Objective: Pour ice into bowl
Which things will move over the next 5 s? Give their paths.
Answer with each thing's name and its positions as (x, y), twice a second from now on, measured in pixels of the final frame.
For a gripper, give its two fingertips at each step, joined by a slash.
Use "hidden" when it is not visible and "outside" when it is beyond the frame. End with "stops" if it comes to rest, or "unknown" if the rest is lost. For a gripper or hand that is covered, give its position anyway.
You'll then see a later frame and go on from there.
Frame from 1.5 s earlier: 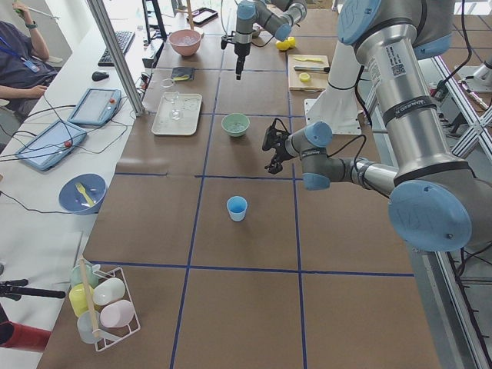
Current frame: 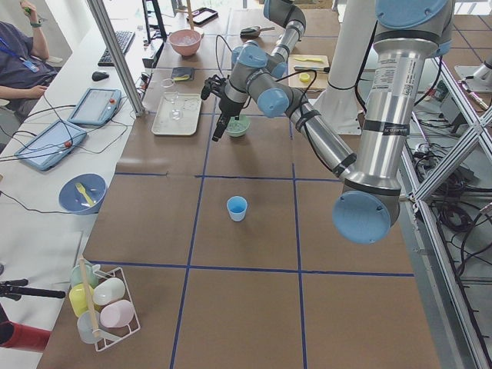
green bowl: (235, 125) (235, 114) (235, 103) (233, 89) (229, 61) (224, 33) (235, 39) (240, 43) (245, 46) stops
robot's left gripper: (214, 141)/(221, 125) (202, 146)/(212, 131) (180, 175)/(195, 160) (167, 212)/(184, 194) (179, 233)/(193, 210) (185, 238)/(197, 214) stops
robot's right gripper: (237, 121)/(239, 110) (239, 122)/(239, 117) (236, 113)/(236, 113) (234, 80)/(234, 80) (220, 42)/(220, 41) (225, 30)/(225, 30) (236, 38)/(236, 38) (244, 40)/(244, 40) (248, 43)/(248, 43) (249, 45)/(249, 44) (244, 41)/(245, 36)

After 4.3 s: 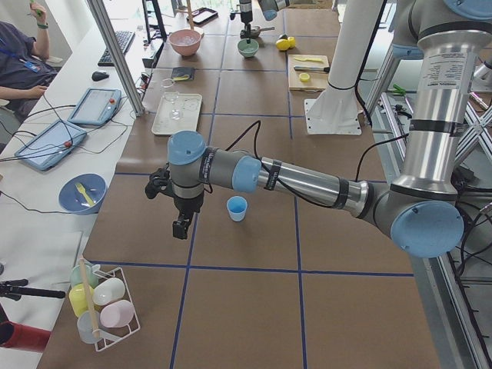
robot's left gripper: (184, 237)/(196, 213) (184, 237)/(196, 213) (184, 237)/(196, 213) (184, 236)/(196, 213) (184, 237)/(197, 213) (202, 251)/(211, 225) (216, 263)/(223, 236) stops
robot's right gripper: (249, 45)/(249, 44) (246, 44)/(247, 40) (241, 34)/(241, 27) (238, 11)/(237, 5) (246, 6)/(246, 1) (241, 3)/outside stops

